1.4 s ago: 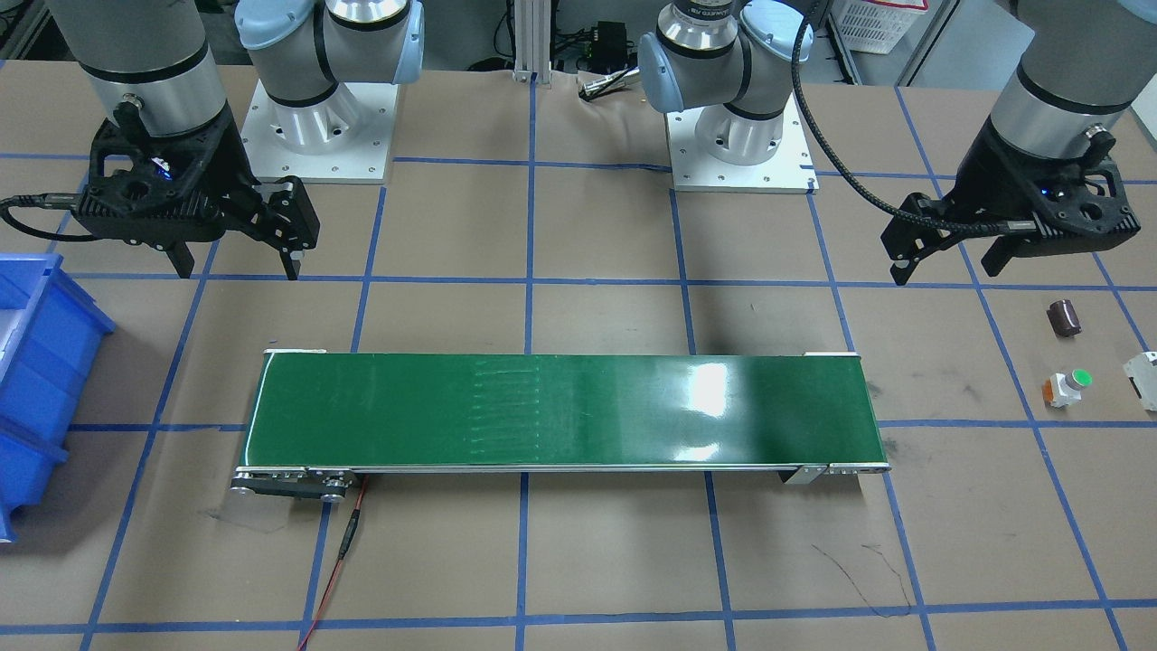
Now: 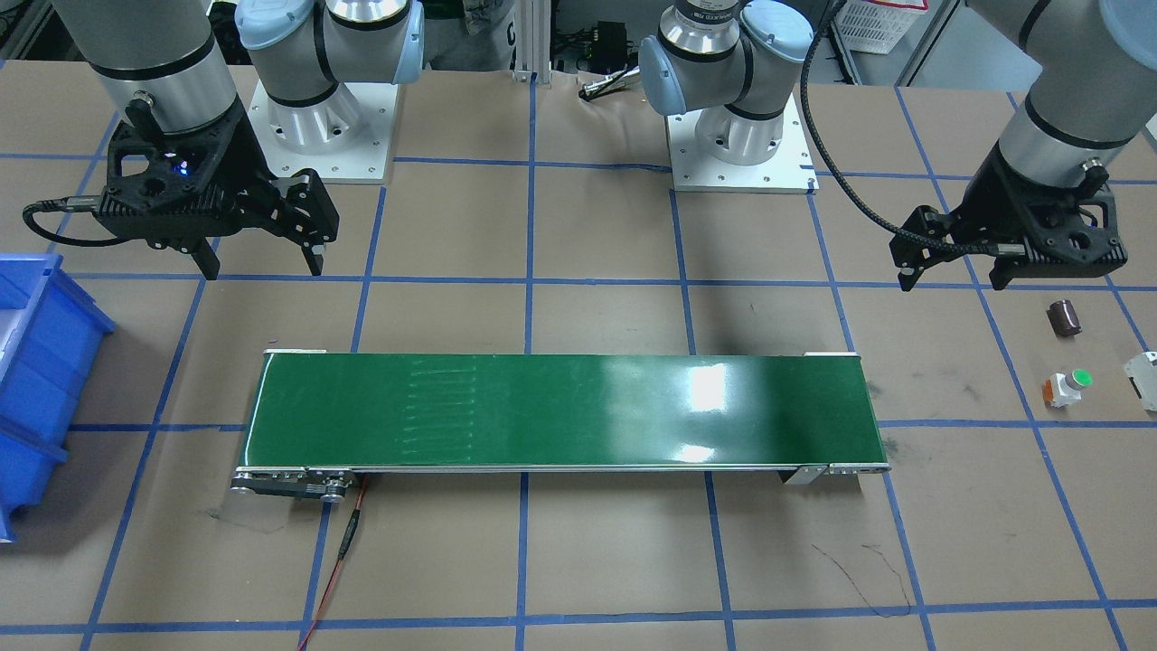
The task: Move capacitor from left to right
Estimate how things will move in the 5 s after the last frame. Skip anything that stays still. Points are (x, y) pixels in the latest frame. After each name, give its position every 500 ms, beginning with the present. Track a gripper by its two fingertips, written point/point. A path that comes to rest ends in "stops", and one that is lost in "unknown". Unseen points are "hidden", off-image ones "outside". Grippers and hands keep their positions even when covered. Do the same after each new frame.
robot's left gripper: (989, 284)/(906, 285) (1041, 273)/(960, 283) (1095, 257)/(1027, 278) (1128, 263)/(1059, 279) (1154, 271)/(1086, 280) outside/(1097, 285) (1153, 282)/(1095, 294) (1128, 305)/(1078, 313) (1116, 317)/(1061, 318) (1108, 314)/(1053, 314) (1100, 307)/(1048, 308)
robot's right gripper: (316, 275)/(221, 278) (325, 276)/(233, 284) (333, 276)/(243, 285) (352, 276)/(266, 288) (358, 281)/(277, 295) (372, 284)/(304, 298) (357, 304)/(285, 318) (354, 321)/(275, 337) (379, 326)/(306, 346) (389, 330)/(319, 350) (386, 339)/(318, 358)

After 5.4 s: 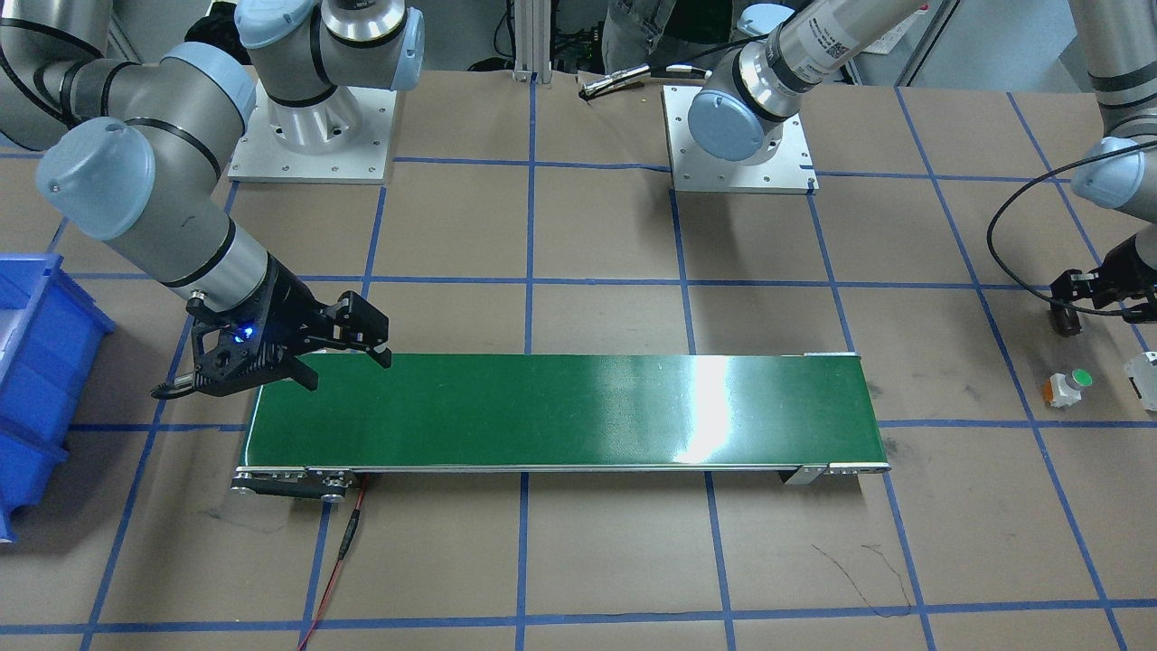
dark cylindrical capacitor: (1065, 318) (1067, 318) (1068, 318) (1069, 318) (1071, 318) (1092, 308) (1109, 299) (1065, 306) (1021, 314) (977, 323) (937, 354)
robot's left gripper: (1094, 304)/(1053, 305) (1090, 303)/(1057, 304) (1087, 307)/(1051, 308) (1080, 310)/(1053, 310) (1077, 310)/(1057, 310) (1110, 299)/(1087, 302) (1117, 284)/(1090, 289) (1076, 253)/(1050, 262) (1025, 276)/(1003, 287) (971, 307)/(951, 317) (934, 335)/(911, 336)
robot's right gripper: (386, 363)/(319, 382) (388, 374)/(323, 393) (386, 375)/(320, 393) (384, 375)/(316, 393) (389, 377)/(323, 398) (377, 381)/(312, 400) stops

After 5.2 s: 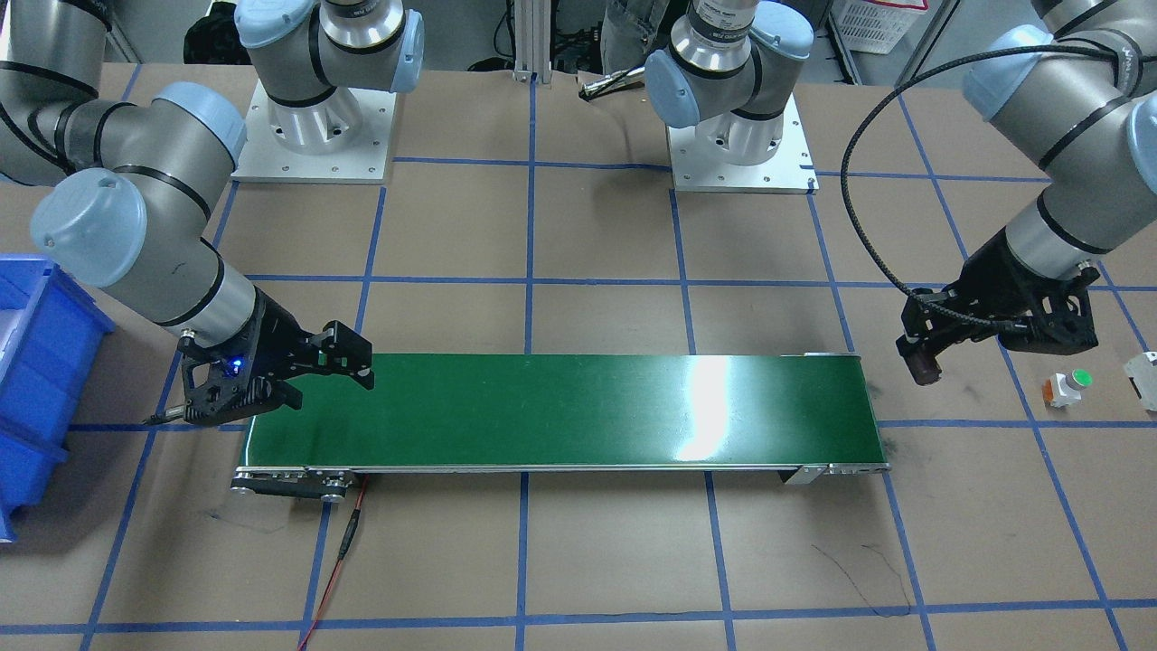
dark cylindrical capacitor: (922, 365) (895, 374) (876, 384) (864, 396) (851, 407) (840, 410) (825, 407) (797, 406) (769, 405) (740, 405) (714, 405)
robot's left gripper: (923, 350)/(901, 349) (901, 363)/(877, 359) (884, 374)/(859, 369) (864, 407)/(841, 406) (859, 405)/(837, 406) (849, 393)/(825, 393) (874, 386)/(817, 388) (913, 368)/(842, 367) (967, 330)/(887, 334) (987, 293)/(893, 296) (964, 260)/(863, 256)

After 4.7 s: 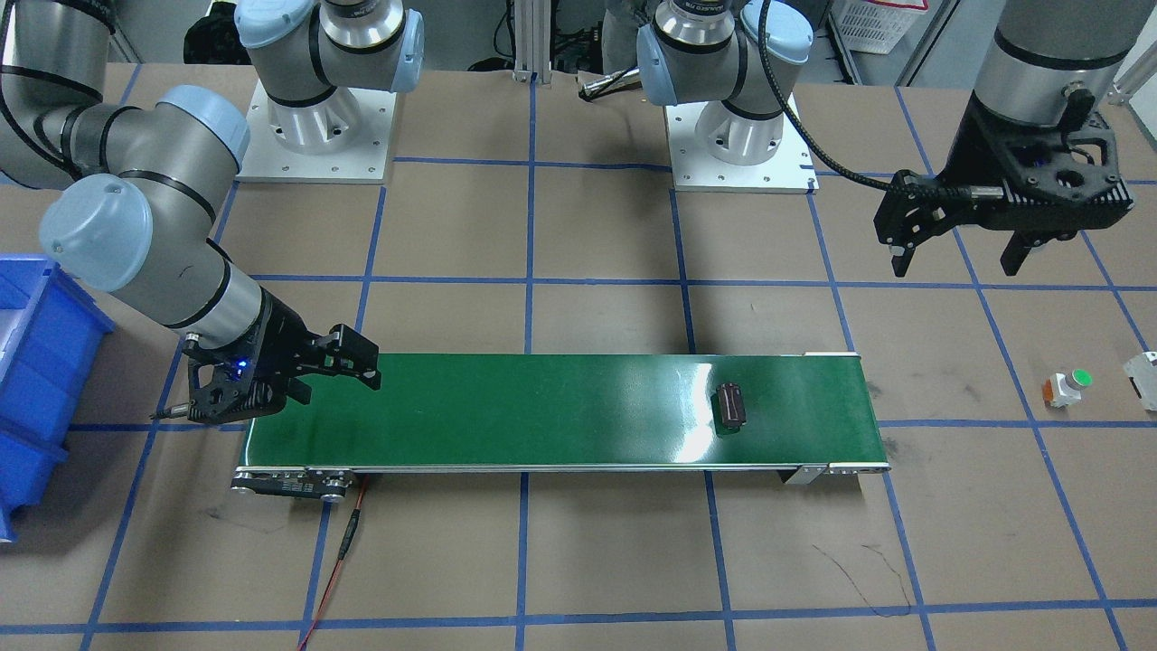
dark cylindrical capacitor: (729, 405) (705, 405) (680, 405) (652, 405) (624, 405) (597, 405) (571, 405) (544, 405) (517, 405) (492, 405) (467, 405)
robot's left gripper: (1000, 270)/(900, 272) (936, 265)/(838, 259) (853, 291)/(768, 274) (820, 294)/(737, 272) (825, 274)/(744, 254) (837, 262)/(755, 246) (851, 259)/(768, 245) stops

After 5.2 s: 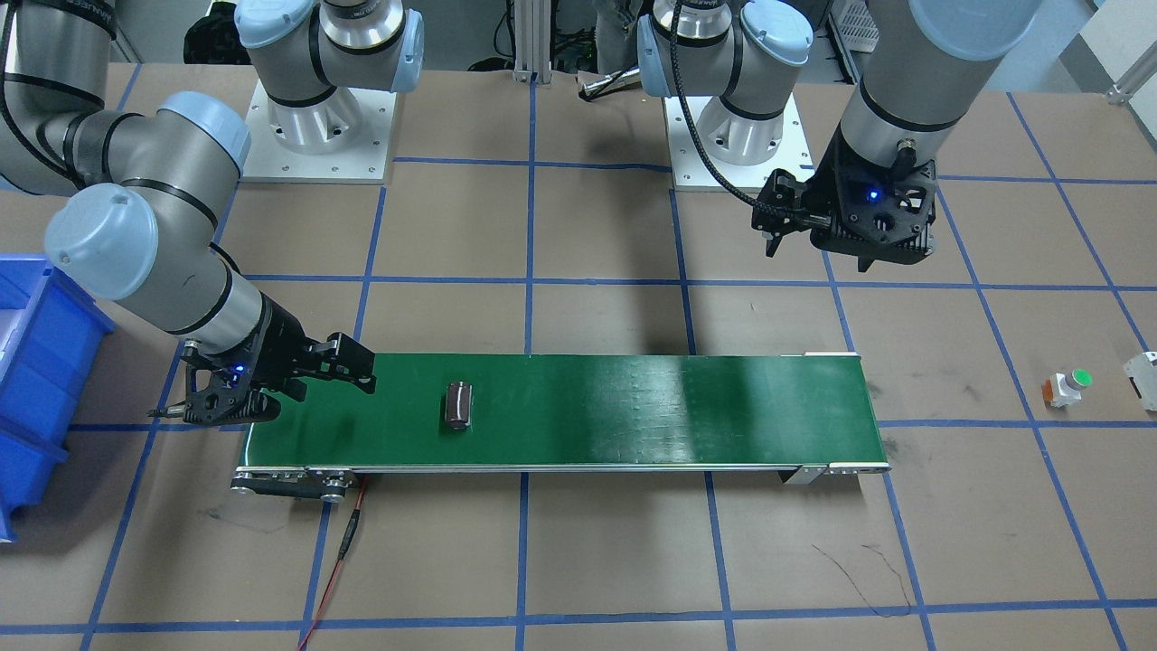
dark cylindrical capacitor: (457, 405) (433, 405) (408, 405) (384, 405) (363, 407) (342, 408) (293, 404) (186, 389) (89, 376) hidden hidden
robot's right gripper: (370, 387)/(306, 393) (374, 385)/(311, 391) (377, 386)/(313, 392) (379, 388)/(317, 393) (380, 387)/(318, 392) (369, 392)/(315, 395) (349, 399)/(325, 400) (300, 391)/(272, 391) (109, 362)/(75, 362) outside outside

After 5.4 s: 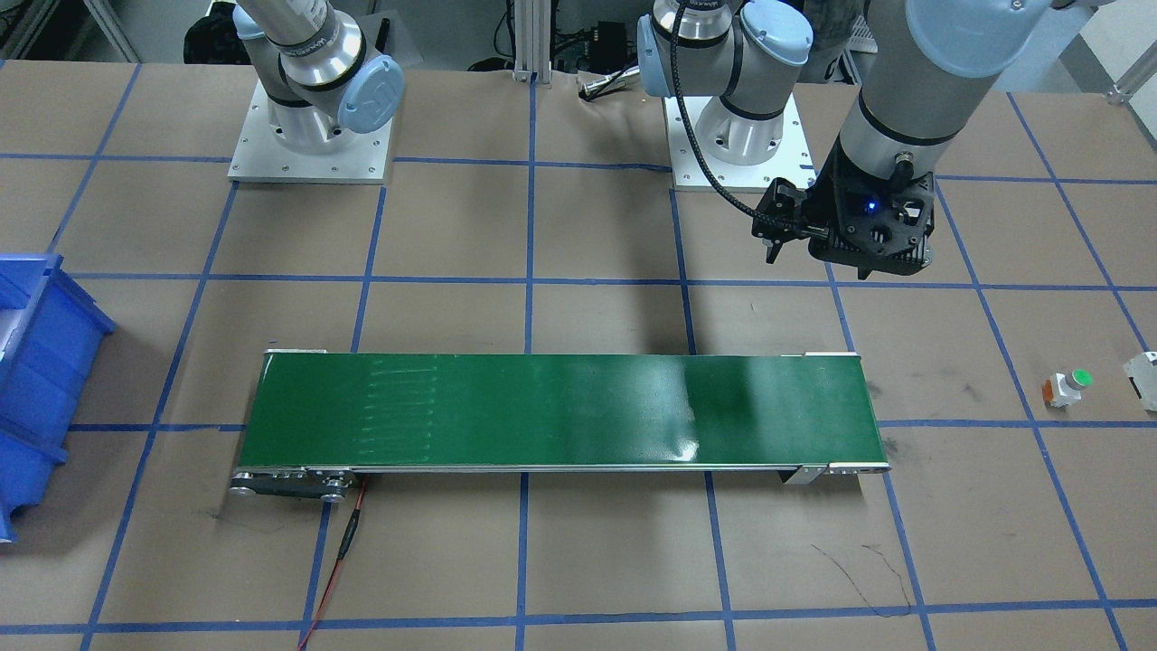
robot's left gripper: (856, 272)/(773, 258) (856, 273)/(773, 259) (858, 276)/(775, 262) (862, 281)/(778, 268) (862, 282)/(778, 268) (859, 289)/(776, 275) (859, 294)/(776, 280) (858, 301)/(775, 288) stops
robot's right gripper: outside outside outside outside outside outside (26, 332)/outside (129, 338)/(33, 336) (219, 332)/(126, 327) (301, 321)/(210, 313) (350, 313)/(261, 303)

